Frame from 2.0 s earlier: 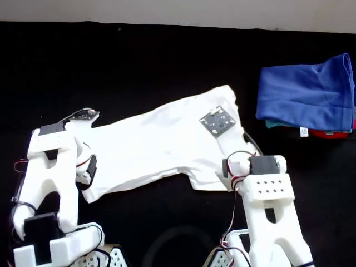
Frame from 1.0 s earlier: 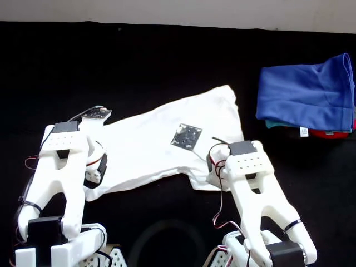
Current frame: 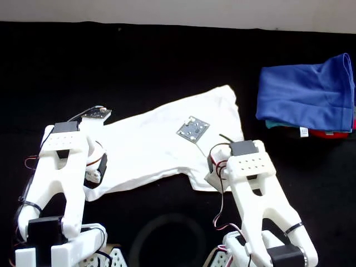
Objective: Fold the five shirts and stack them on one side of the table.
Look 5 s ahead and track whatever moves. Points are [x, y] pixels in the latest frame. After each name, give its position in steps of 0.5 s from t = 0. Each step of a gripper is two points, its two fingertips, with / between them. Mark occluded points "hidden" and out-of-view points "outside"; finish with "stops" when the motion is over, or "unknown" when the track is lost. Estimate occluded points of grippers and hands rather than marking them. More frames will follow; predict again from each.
white shirt: [168, 144] [168, 143] [169, 143] [165, 137] [163, 137] stops
left gripper: [91, 184]/[96, 184] [91, 184]/[96, 184] [91, 184]/[96, 184] [91, 183]/[96, 183] [91, 183]/[96, 183] [89, 178]/[94, 178] [78, 170]/[83, 169] [63, 162]/[68, 161] [58, 159]/[63, 158] stops
right gripper: [221, 182]/[234, 167] [225, 184]/[228, 180] [230, 174]/[234, 170] [230, 124]/[234, 121] [219, 114]/[222, 111] [213, 102]/[226, 97] [198, 118]/[208, 113] [185, 144]/[193, 140] [184, 149]/[191, 145] [192, 140]/[198, 136] [200, 131]/[206, 127]

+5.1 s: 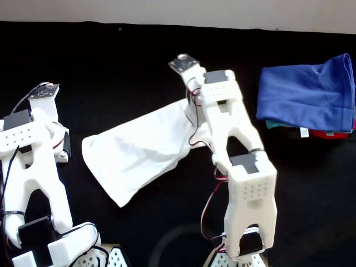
white shirt: [161, 139] [161, 139] [161, 139] [161, 139] [161, 139] [161, 139] [161, 139] [161, 139] [161, 139] [147, 138] [128, 140]
left gripper: [61, 160]/[66, 159] [61, 160]/[66, 159] [61, 160]/[66, 159] [61, 160]/[66, 159] [61, 160]/[66, 159] [61, 160]/[66, 159] [71, 174]/[86, 172] [80, 180]/[97, 178] [87, 184]/[106, 181] [74, 172]/[79, 171] [45, 166]/[51, 164]
right gripper: [202, 129]/[207, 126] [210, 112]/[215, 109] [213, 123]/[218, 121] [190, 118]/[195, 115] [187, 120]/[192, 116] [189, 124]/[194, 121] [189, 117]/[194, 114] [198, 107]/[203, 104] [210, 97]/[215, 95] [218, 112]/[223, 109] [222, 147]/[227, 145]

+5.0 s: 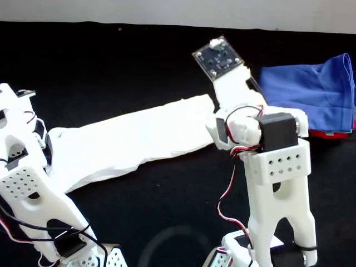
white shirt: [128, 140] [128, 140] [126, 141] [119, 141] [136, 137] [152, 133] [164, 136] stops
left gripper: [45, 166]/[51, 164] [44, 173]/[62, 167] [42, 171]/[57, 165] [45, 155]/[50, 153] [106, 142]/[111, 142] [166, 129]/[171, 131] [193, 132]/[199, 135] [155, 102]/[161, 104] [137, 133]/[142, 134] [169, 133]/[174, 134] [144, 124]/[149, 126]
right gripper: [222, 147]/[227, 145] [221, 149]/[226, 146] [223, 152]/[228, 150] [231, 168]/[236, 166] [239, 185]/[244, 184] [247, 202]/[253, 201] [247, 202]/[253, 201] [247, 202]/[253, 201] [247, 202]/[253, 201] [247, 202]/[253, 201] [239, 176]/[245, 175]

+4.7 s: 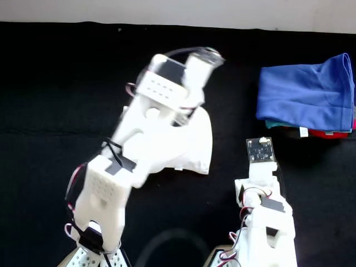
white shirt: [166, 137] [165, 139] [161, 138] [158, 137] [157, 139] [158, 139] [165, 138] [167, 138] [166, 139] [165, 138] [162, 138]
left gripper: [173, 126]/[178, 127] [124, 123]/[129, 125] [118, 120]/[123, 121] [112, 117]/[117, 118] [112, 117]/[117, 118] [112, 117]/[117, 118] [112, 117]/[117, 118] [105, 120]/[110, 121] [80, 122]/[85, 122] [49, 121]/[54, 120] [47, 122]/[52, 121]
right gripper: [247, 202]/[253, 201] [234, 159]/[239, 158] [212, 145]/[217, 144] [190, 131]/[195, 130] [184, 144]/[190, 142] [192, 140]/[198, 139] [209, 138]/[215, 137] [211, 139]/[217, 137] [200, 139]/[206, 136] [183, 135]/[188, 132] [171, 126]/[176, 123]

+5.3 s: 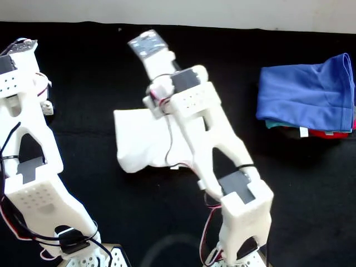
left gripper: [47, 122]/[52, 121] [46, 122]/[51, 121] [46, 122]/[51, 121] [46, 122]/[51, 121] [46, 122]/[51, 121] [46, 122]/[51, 121] [46, 122]/[51, 121] [46, 122]/[51, 121] [44, 120]/[49, 119] [41, 117]/[46, 116] [45, 113]/[50, 112]
right gripper: [164, 121]/[169, 118] [161, 131]/[166, 128] [167, 137]/[172, 134] [173, 135]/[178, 132] [182, 141]/[187, 139] [188, 151]/[193, 148] [191, 142]/[196, 139] [201, 129]/[206, 126] [207, 125]/[212, 123] [205, 122]/[210, 120] [208, 137]/[213, 135]

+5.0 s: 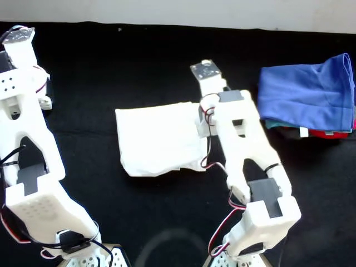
right gripper: [208, 137]/[213, 135] [202, 137]/[207, 135] [194, 143]/[199, 140] [200, 145]/[205, 142] [178, 140]/[183, 137] [191, 133]/[197, 130] [192, 134]/[197, 132] [193, 135]/[198, 133] [197, 139]/[202, 136] [202, 141]/[207, 139] [197, 141]/[202, 138]

